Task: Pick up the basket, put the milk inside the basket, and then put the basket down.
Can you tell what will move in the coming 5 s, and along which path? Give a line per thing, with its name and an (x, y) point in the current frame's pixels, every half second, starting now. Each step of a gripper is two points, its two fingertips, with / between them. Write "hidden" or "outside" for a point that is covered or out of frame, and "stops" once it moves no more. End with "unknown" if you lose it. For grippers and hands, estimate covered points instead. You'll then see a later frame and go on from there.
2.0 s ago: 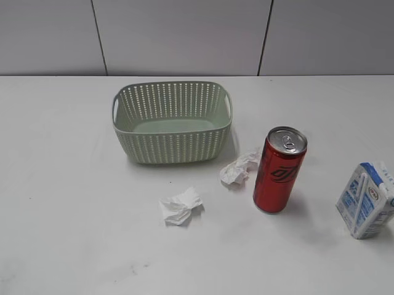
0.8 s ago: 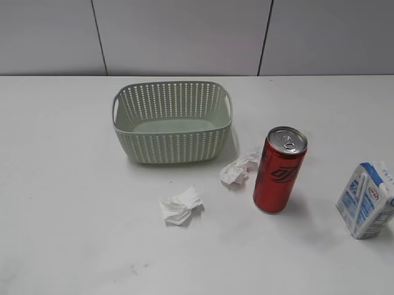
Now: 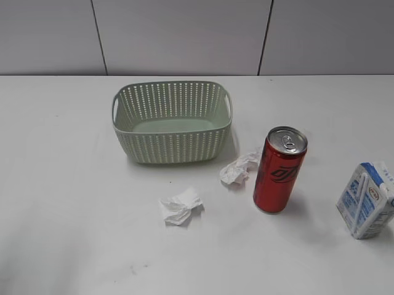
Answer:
green plastic basket: (172, 122) (172, 122) (172, 122) (172, 122) (172, 122) (173, 122) (178, 125) (164, 114) (134, 160) (131, 184) (131, 185)
robot's left gripper: outside (6, 45)/(44, 43) (80, 80)/(113, 79) (98, 111)/(128, 110) (108, 121)/(132, 119) (116, 129)/(132, 127) (128, 132)/(128, 132) (105, 111)/(105, 111) (72, 171)/(72, 171) (68, 193)/(68, 193) (68, 192)/(68, 192)
robot's right gripper: outside outside outside outside outside outside outside outside outside outside/(372, 83) outside

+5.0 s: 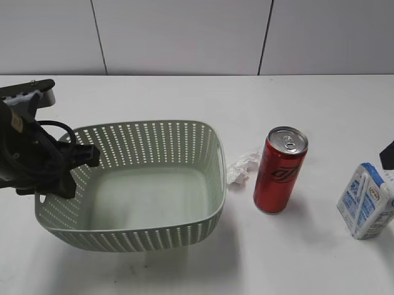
green plastic basket: (131, 185) (132, 184) (132, 184) (132, 183) (132, 182) (132, 182) (132, 184) (133, 186) (137, 181) (143, 169) (149, 157)
blue and white milk carton: (368, 200) (368, 200) (370, 198) (381, 163) (338, 57) (177, 128) (165, 151) (161, 171) (162, 173) (167, 161) (172, 149)
robot's left gripper: (68, 192)/(68, 192) (69, 191)/(69, 191) (69, 191)/(69, 191) (70, 190)/(70, 190) (70, 188)/(70, 188) (70, 188)/(70, 188) (71, 186)/(71, 186) (72, 189)/(72, 189) (68, 195)/(68, 195) (68, 192)/(68, 192) (80, 174)/(80, 174)
robot's right gripper: outside (364, 183)/outside (367, 191)/(386, 191) (384, 150)/outside (335, 28)/(357, 26) (147, 121)/(169, 109) (153, 168)/(170, 154) (136, 166)/(168, 138) (198, 89)/(234, 70) (350, 54)/(388, 48) outside

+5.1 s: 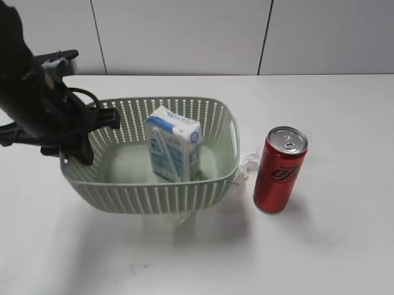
green plastic basket: (151, 154) (160, 113) (176, 122) (184, 121) stops
blue and white milk carton: (174, 146) (178, 104) (191, 114) (198, 112) stops
robot's left gripper: (86, 159)/(86, 159) (103, 115)/(103, 115) (124, 124)/(124, 124) (135, 125)/(135, 125) (131, 113)/(158, 109) (82, 73)/(118, 69) outside/(21, 75) outside outside outside outside

